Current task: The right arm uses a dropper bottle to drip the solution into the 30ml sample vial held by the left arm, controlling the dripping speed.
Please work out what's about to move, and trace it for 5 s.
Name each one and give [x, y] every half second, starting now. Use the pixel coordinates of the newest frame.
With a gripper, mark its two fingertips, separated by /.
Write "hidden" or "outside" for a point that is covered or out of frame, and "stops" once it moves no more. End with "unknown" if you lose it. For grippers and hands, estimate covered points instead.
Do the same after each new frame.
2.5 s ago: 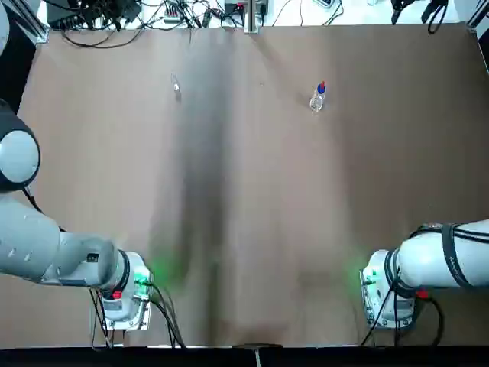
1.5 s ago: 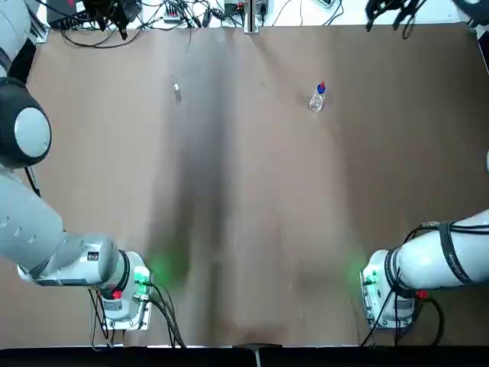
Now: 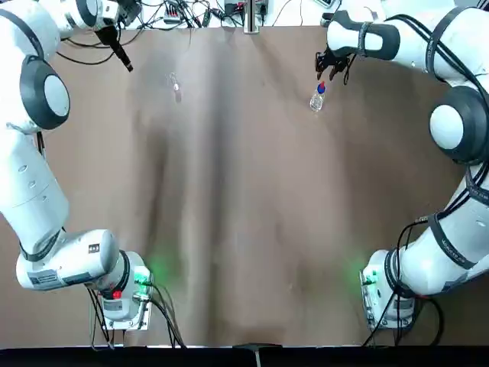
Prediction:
left gripper: [131, 71]/[128, 64] [136, 75]/[133, 67] [144, 78]/[142, 61] [155, 87]/[154, 69] [165, 89]/[165, 72] [169, 92]/[170, 73] [173, 92]/[175, 76] [176, 90]/[177, 78] stops

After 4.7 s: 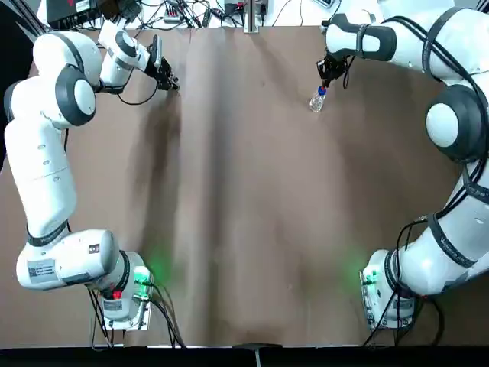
clear glass sample vial: [176, 86] [176, 86] [186, 77] [196, 69] [211, 71] [228, 75] [242, 77] [248, 79] [255, 81] [260, 82] [260, 82]
dropper with red bulb: [322, 93] [323, 90] [325, 84] [328, 78] [330, 74] [326, 73] [315, 66] [306, 65] [297, 64] [288, 64] [282, 60]
left gripper: [178, 88]/[177, 80] [178, 88]/[177, 80] [188, 80]/[188, 72] [198, 72]/[199, 64] [211, 75]/[212, 66] [229, 79]/[230, 71] [242, 84]/[242, 75] [248, 87]/[249, 78] [254, 89]/[255, 80] [259, 91]/[261, 83] [259, 91]/[261, 83]
right gripper: [323, 86]/[327, 87] [325, 82]/[328, 84] [327, 75]/[331, 77] [330, 68]/[334, 70] [332, 63]/[337, 66] [329, 62]/[334, 64] [318, 56]/[324, 58] [310, 54]/[315, 57] [302, 52]/[307, 56] [293, 52]/[298, 55] [287, 48]/[293, 52]

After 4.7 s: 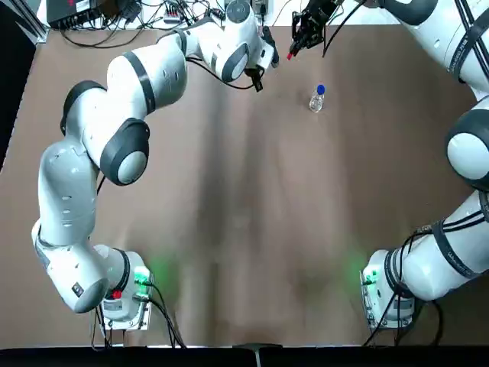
dropper with red bulb: [284, 64] [280, 58] [275, 62] [272, 65] [270, 65] [269, 65] [269, 66] [269, 67] [269, 67] [271, 67] [275, 64]
right gripper: [290, 52]/[295, 56] [286, 46]/[292, 50] [281, 50]/[286, 54] [277, 52]/[283, 56] [276, 53]/[281, 57] [275, 53]/[279, 57] [274, 54]/[279, 57] [274, 55]/[278, 58] [275, 56]/[278, 59] [276, 55]/[280, 59] [280, 52]/[285, 56]

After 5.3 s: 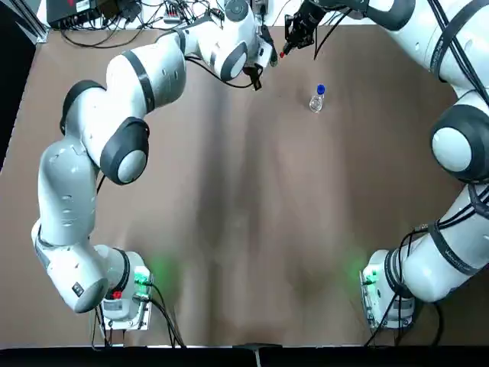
clear glass sample vial: [258, 80] [246, 69] [225, 71] [206, 79] [193, 86] [189, 86] stops
dropper with red bulb: [277, 62] [284, 55] [304, 61] [319, 64] [328, 63] [328, 66] [327, 72] [326, 75] [325, 76] stops
left gripper: [258, 89]/[259, 81] [245, 78]/[246, 70] [226, 77]/[226, 69] [207, 84]/[208, 75] [194, 91]/[196, 82] [189, 90]/[191, 81] [188, 91]/[188, 81] [185, 93]/[187, 79] [181, 95]/[182, 75] [173, 92]/[173, 73] [166, 86]/[164, 70]
right gripper: [283, 50]/[287, 54] [290, 43]/[294, 47] [308, 49]/[313, 52] [322, 53]/[327, 55] [330, 53]/[335, 55] [330, 56]/[335, 57] [330, 61]/[333, 63] [328, 64]/[332, 66] [328, 66]/[331, 68] stops

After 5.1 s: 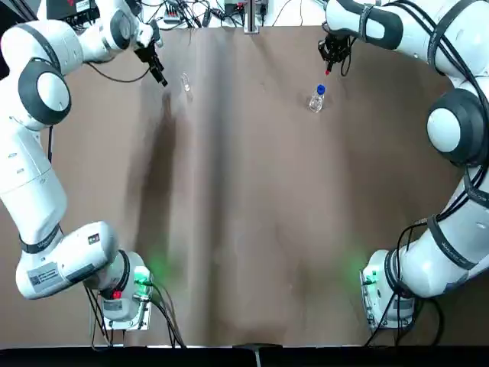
dropper with red bulb: [324, 80] [323, 81] [323, 82] [322, 83] [322, 85] [321, 88] [320, 93] stops
left gripper: [165, 85]/[163, 70] [149, 74]/[157, 66] [133, 64]/[152, 62] [118, 54]/[146, 57] [108, 44]/[137, 47] [96, 32]/[125, 34] [85, 24]/[116, 26] [90, 26]/[122, 28] [93, 23]/[125, 26] [91, 21]/[123, 23] [89, 18]/[121, 20]
right gripper: [326, 70]/[330, 71] [326, 71]/[330, 72] [325, 72]/[329, 73] [325, 73]/[329, 74] [324, 75]/[328, 76] [322, 77]/[328, 78] [321, 76]/[332, 77] [338, 58]/[351, 59] [362, 35]/[379, 34] [374, 24]/[397, 23] [386, 13]/[415, 11]

